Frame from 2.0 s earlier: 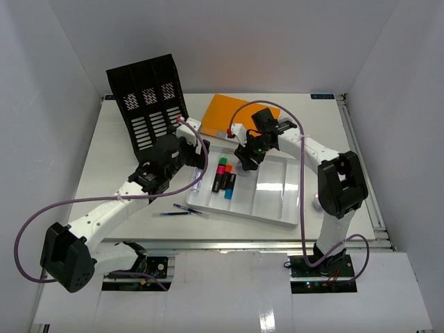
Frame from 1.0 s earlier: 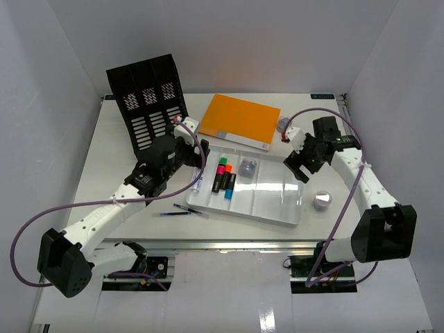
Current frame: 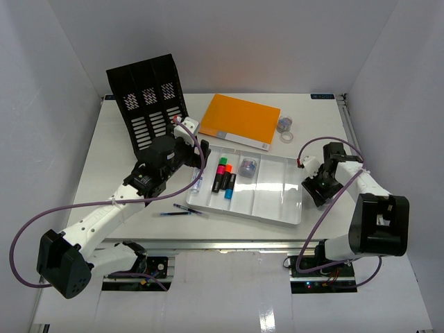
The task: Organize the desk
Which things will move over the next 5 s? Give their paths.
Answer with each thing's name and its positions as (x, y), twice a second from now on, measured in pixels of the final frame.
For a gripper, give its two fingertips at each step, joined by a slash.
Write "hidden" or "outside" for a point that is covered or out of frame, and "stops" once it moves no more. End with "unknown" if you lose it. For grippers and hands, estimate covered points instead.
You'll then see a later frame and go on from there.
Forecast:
clear tub of paper clips: (323, 200) (300, 171) (257, 178) (245, 181) stops
robot's left gripper: (188, 138)/(210, 149) (188, 138)/(210, 149) (187, 140)/(209, 151) (187, 140)/(209, 150) (200, 146)/(219, 159) (249, 130)/(265, 136) (274, 123)/(290, 131) (274, 123)/(290, 132) (275, 121)/(290, 130) (272, 124)/(287, 133) (243, 100)/(262, 111)
robot's right gripper: (318, 205)/(328, 196) (303, 177)/(313, 166) (253, 184)/(257, 173) (244, 185)/(248, 173) (248, 183)/(254, 168) (307, 156)/(323, 147) (315, 154)/(330, 147) (320, 154)/(335, 148) (320, 154)/(335, 148) (317, 156)/(331, 150) (294, 148)/(309, 138)

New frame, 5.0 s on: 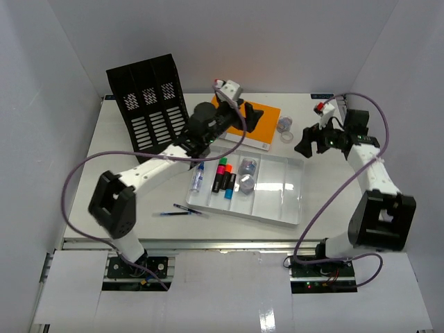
clear tub of paper clips: (284, 124) (284, 124) (284, 124) (284, 124) (283, 125) (257, 136) (241, 186) (241, 190) (242, 194) stops
robot's left gripper: (243, 100)/(261, 111) (190, 153)/(206, 161) (189, 153)/(205, 161) (189, 153)/(205, 161) (186, 150)/(203, 159) (183, 147)/(200, 157) (181, 146)/(199, 156) (181, 146)/(199, 156) (181, 149)/(200, 158) (178, 173)/(195, 173) (172, 184)/(189, 184)
robot's right gripper: (294, 147)/(309, 138) (275, 123)/(292, 118) (277, 123)/(294, 117) (277, 124)/(291, 120) (278, 123)/(290, 119) (253, 135)/(260, 125) (237, 190)/(238, 178) (240, 200)/(241, 188) (241, 199)/(242, 181) (277, 149)/(292, 140) (291, 127)/(299, 126)

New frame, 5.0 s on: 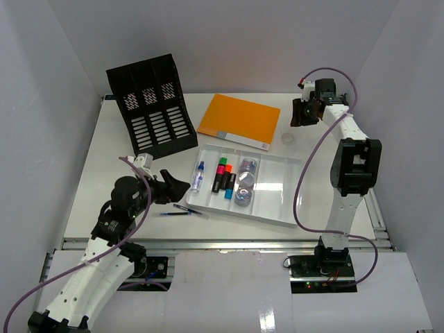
clear tape roll: (287, 139) (287, 139) (289, 139) (281, 142) (265, 181) stops
blue pen: (173, 214) (173, 214) (173, 214) (173, 214) (173, 214) (173, 214) (173, 214) (173, 214) (173, 214) (171, 218) (166, 222)
robot's left gripper: (172, 184)/(189, 184) (170, 182)/(187, 182) (170, 183)/(187, 183) (174, 194)/(189, 189) (169, 208)/(180, 196) (167, 213)/(173, 204) (165, 217)/(172, 207) (166, 217)/(173, 207) (164, 217)/(170, 209) (164, 218)/(169, 213) (159, 219)/(162, 217)
robot's right gripper: (291, 126)/(299, 125) (291, 135)/(298, 134) (292, 140)/(293, 140) (283, 142)/(284, 142) (269, 178)/(270, 177) (265, 173)/(275, 160) (269, 172)/(279, 159) (271, 171)/(281, 158) stops

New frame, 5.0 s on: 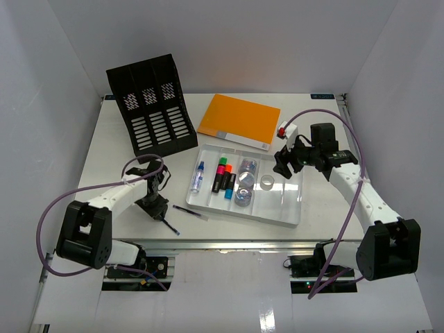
blue pen: (166, 223) (166, 199) (192, 182) (218, 172) (230, 158) (233, 160) (253, 161) (278, 168) (298, 190) (286, 189) (287, 189)
robot's left gripper: (159, 219)/(162, 217) (159, 195)/(160, 194) (188, 173)/(188, 173) (213, 163)/(214, 163) (229, 156)/(230, 156) (232, 153)/(232, 153) (224, 155)/(234, 149) (187, 170)/(201, 170) (178, 188)/(193, 182) (176, 203)/(190, 190) (175, 214)/(186, 201)
robot's right gripper: (273, 169)/(284, 156) (270, 171)/(279, 157) (248, 181)/(252, 168) (231, 170)/(232, 163) (228, 168)/(228, 164) (228, 165)/(228, 164) (238, 160)/(238, 159) (280, 172)/(281, 172) (291, 192)/(296, 192) (292, 182)/(301, 182) (273, 165)/(285, 150)

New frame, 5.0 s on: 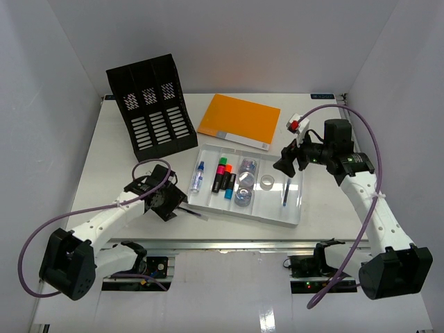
dark purple pen: (190, 212) (191, 211) (191, 212) (188, 223) (188, 219) (202, 201) (215, 187) (228, 177) (234, 178) (279, 162) (302, 171)
robot's left gripper: (175, 214)/(186, 201) (174, 214)/(181, 206) (174, 213)/(182, 205) (175, 213)/(177, 211) (176, 206)/(178, 204) (190, 188)/(191, 187) (211, 164)/(213, 163) (219, 156)/(221, 155) (215, 157)/(228, 147) (202, 142)/(218, 144) (187, 156)/(206, 163)
robot's right gripper: (273, 165)/(285, 150) (275, 168)/(286, 152) (275, 167)/(285, 151) (274, 169)/(284, 153) (269, 187)/(273, 166) (242, 192)/(243, 180) (215, 176)/(223, 169) (218, 172)/(220, 171) (222, 172)/(222, 171) (276, 156)/(277, 156) (299, 165)/(301, 166)

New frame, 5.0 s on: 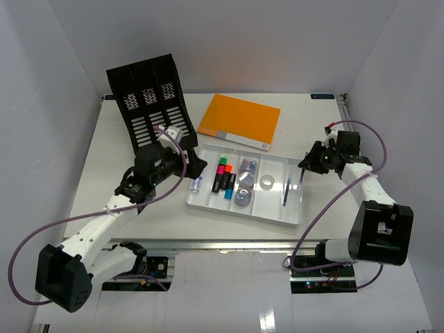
dark purple pen: (303, 171) (293, 169) (293, 170) (293, 171) (293, 171) (293, 171) (293, 171) (293, 171) (293, 172) (289, 176) (287, 178)
robot's left gripper: (187, 155)/(206, 162) (181, 153)/(201, 161) stops
robot's right gripper: (299, 165)/(301, 166) (296, 167)/(303, 170) (293, 148)/(303, 147) (300, 149)/(301, 149) (301, 150)/(301, 150) (298, 154)/(298, 154) (298, 153)/(298, 153) (300, 152)/(301, 152) (299, 155)/(301, 155) (298, 157)/(300, 157) (296, 158)/(297, 158)

